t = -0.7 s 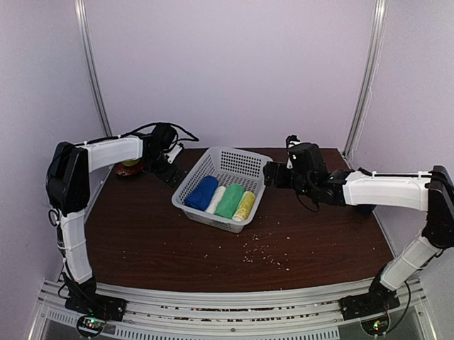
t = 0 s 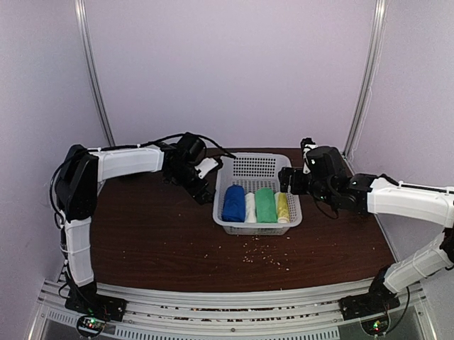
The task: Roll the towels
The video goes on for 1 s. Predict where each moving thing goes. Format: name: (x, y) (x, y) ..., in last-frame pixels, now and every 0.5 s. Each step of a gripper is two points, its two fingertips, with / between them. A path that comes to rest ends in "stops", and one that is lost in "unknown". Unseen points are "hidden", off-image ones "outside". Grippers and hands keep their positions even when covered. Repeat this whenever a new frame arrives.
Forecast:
robot's left gripper: (196, 184)/(212, 200) (154, 159)/(173, 171) (96, 159)/(121, 175)
robot's right gripper: (279, 174)/(307, 175) (308, 163)/(337, 164) (328, 164)/(357, 166)

